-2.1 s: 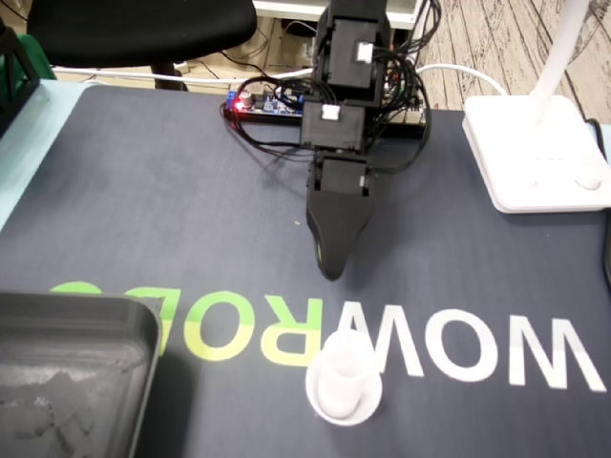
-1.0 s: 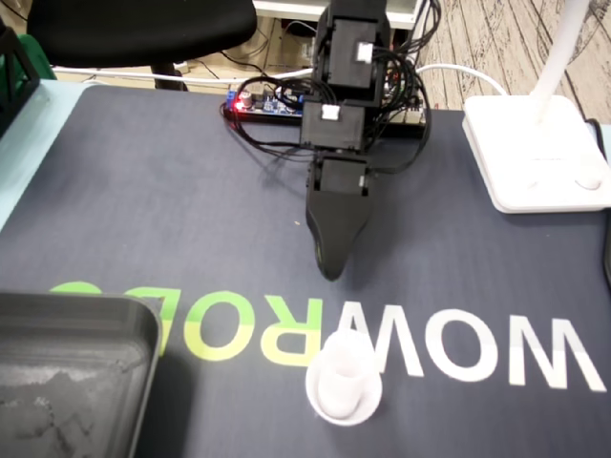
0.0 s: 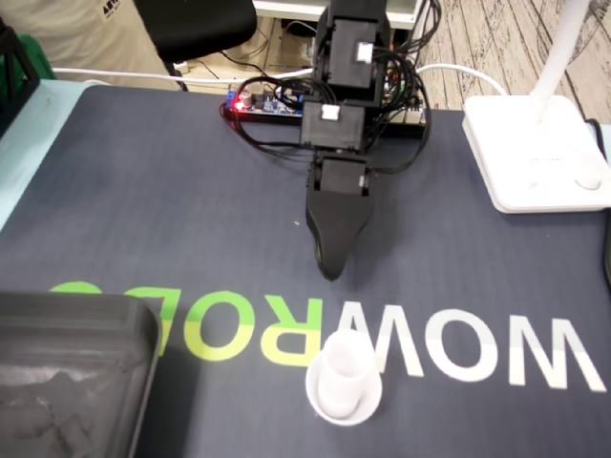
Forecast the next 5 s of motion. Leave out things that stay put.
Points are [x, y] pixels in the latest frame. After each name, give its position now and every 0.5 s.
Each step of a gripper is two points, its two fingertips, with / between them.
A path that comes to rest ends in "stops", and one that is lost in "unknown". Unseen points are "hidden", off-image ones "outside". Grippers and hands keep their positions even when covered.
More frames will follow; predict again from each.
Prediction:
black robot gripper: [328, 276]/[333, 279] [328, 276]/[333, 279] [328, 276]/[333, 279] [328, 276]/[333, 279] [329, 276]/[333, 279] [329, 276]/[334, 279] [327, 276]/[330, 279] [319, 275]/[343, 277] [309, 275]/[360, 275] [302, 283]/[376, 282] [302, 325]/[383, 326]

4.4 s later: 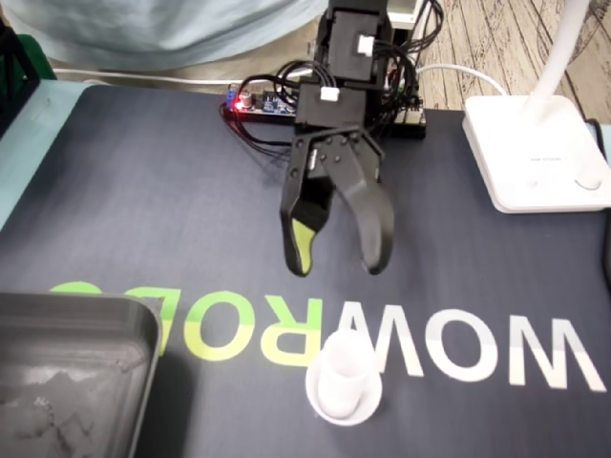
white plastic tube: [345, 373] [345, 373] [345, 373] [345, 373] [345, 373] [345, 373] [343, 374] [339, 376] [348, 377] [359, 366] [179, 346]
black robot gripper: [302, 275]/[374, 273] [302, 317]/[382, 317] [302, 359]/[389, 362] [302, 401]/[396, 406] [304, 418]/[396, 422] [308, 426]/[396, 428] [311, 427]/[377, 432] [316, 427]/[361, 433] [327, 429]/[372, 434] [338, 422]/[387, 427] [95, 387]/[128, 405]

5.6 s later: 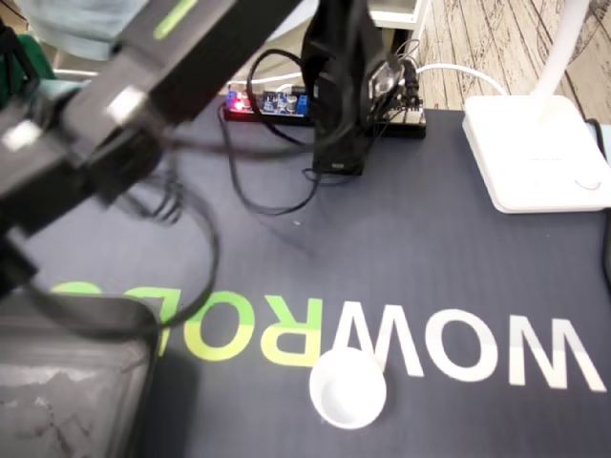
white plastic tube: hidden hidden hidden hidden hidden [347, 331] [354, 355] [361, 380] [362, 390] [351, 381] [351, 381]
black robot gripper: outside outside outside outside outside [315, 382]/[378, 390] [327, 409]/[388, 416] [340, 437]/[397, 442] [350, 445]/[418, 447] [357, 421]/[456, 421] [312, 338]/[381, 335]

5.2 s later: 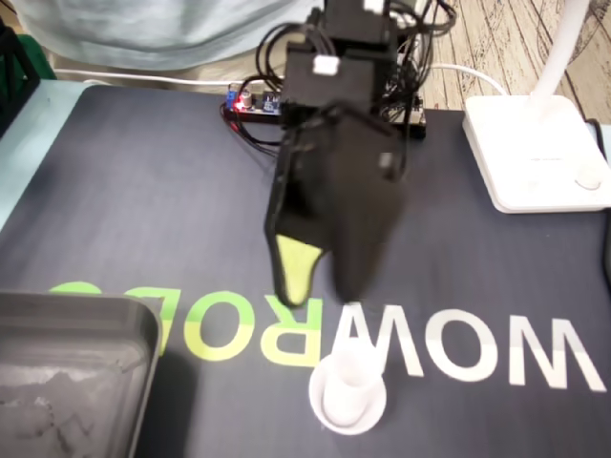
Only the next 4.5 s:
black robot gripper: [294, 305]/[350, 301] [314, 277]/[325, 283] [333, 277]/[345, 280] [330, 276]/[332, 279] stops

